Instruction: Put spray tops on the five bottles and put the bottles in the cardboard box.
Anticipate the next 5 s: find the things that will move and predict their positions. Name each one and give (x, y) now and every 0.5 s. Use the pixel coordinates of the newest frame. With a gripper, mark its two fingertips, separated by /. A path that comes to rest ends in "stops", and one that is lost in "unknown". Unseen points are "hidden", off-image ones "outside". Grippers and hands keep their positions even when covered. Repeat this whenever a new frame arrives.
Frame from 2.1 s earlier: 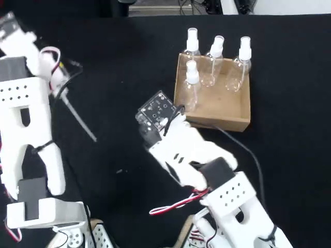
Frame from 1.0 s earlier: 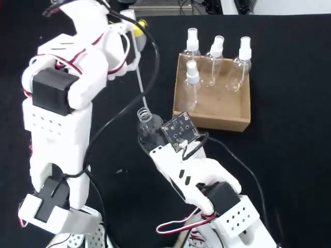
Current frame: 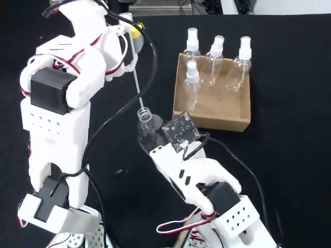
clear plastic bottle: (151, 130) (151, 130) (151, 130) (151, 130) (151, 130) (151, 130) (166, 126) (237, 114) (306, 109) (320, 118) (318, 118)
white spray top with tube: (133, 59) (133, 74) (141, 58) (135, 57) (138, 79) (139, 104) (159, 107) (241, 95) (314, 95) (329, 109) (328, 110)
left gripper: (124, 29)/(141, 24) (125, 42)/(141, 39) (132, 28)/(148, 24) (127, 28)/(143, 23) (131, 49)/(146, 45) (135, 75)/(150, 72) (114, 76)/(151, 68) (89, 91)/(128, 82) (86, 110)/(115, 105) (92, 122)/(118, 117) (93, 124)/(118, 118)
right gripper: (139, 137)/(161, 123) (139, 137)/(161, 123) (139, 137)/(161, 123) (139, 137)/(161, 123) (139, 137)/(161, 123) (139, 137)/(161, 123) (152, 130)/(177, 118) (220, 110)/(251, 110) (291, 100)/(317, 112) (309, 109)/(329, 124) (308, 109)/(326, 125)

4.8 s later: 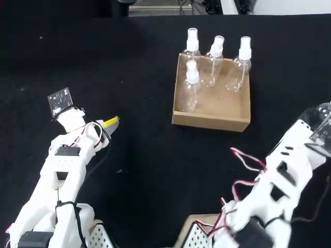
clear plastic bottle: (318, 119) (319, 115) (313, 121) (312, 124) (314, 125) (315, 126) (315, 126) (315, 126) hidden hidden hidden
white spray top with tube: (328, 112) (328, 108) (324, 113) (324, 117) (326, 119) (327, 120) (327, 120) (327, 120) hidden hidden hidden
right gripper: (308, 111)/(327, 126) (308, 107)/(326, 122) (304, 113)/(321, 128) (303, 115)/(321, 131) (303, 115)/(325, 134) (307, 113)/(329, 135) (315, 109)/(330, 131) (319, 108)/(330, 129) (312, 119)/(328, 136) (309, 118)/(326, 134) (305, 117)/(323, 132)

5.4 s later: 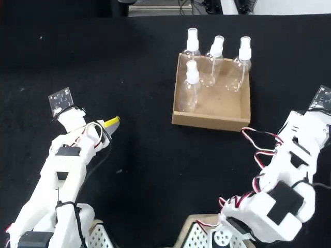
clear plastic bottle: hidden hidden hidden hidden hidden hidden hidden (312, 115) (271, 103) (238, 94) (234, 97)
white spray top with tube: hidden hidden hidden hidden hidden hidden hidden (320, 106) (279, 92) (245, 81) (240, 85)
right gripper: (302, 116)/(321, 131) (304, 115)/(322, 131) (306, 115)/(323, 131) (308, 115)/(324, 131) (307, 114)/(322, 129) (305, 113)/(320, 128) (304, 111)/(320, 125) (304, 106)/(322, 121) (262, 93)/(282, 104) (228, 83)/(250, 92) (225, 86)/(246, 94)

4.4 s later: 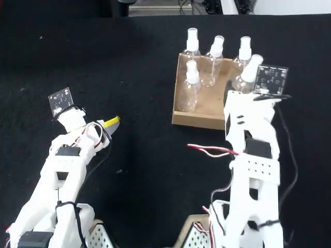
clear plastic bottle: (239, 93) (235, 96) (231, 99) (227, 102) stops
white spray top with tube: (246, 80) (241, 84) (237, 89) (233, 93) stops
left gripper: (94, 124)/(119, 118) (94, 124)/(119, 118) (94, 124)/(119, 118) (94, 124)/(119, 118) (94, 124)/(119, 118) (95, 126)/(115, 121) (96, 129)/(104, 127) (92, 130)/(98, 127) (88, 141)/(94, 139) (85, 155)/(90, 153) (83, 164)/(87, 162)
right gripper: (229, 82)/(250, 91) (226, 86)/(247, 94) (222, 89)/(243, 97) (218, 92)/(239, 100) (220, 92)/(243, 100) (219, 103)/(244, 109) (217, 129)/(242, 133) (211, 148)/(230, 150) (210, 157)/(223, 158) (211, 164)/(219, 164) (211, 168)/(217, 168)

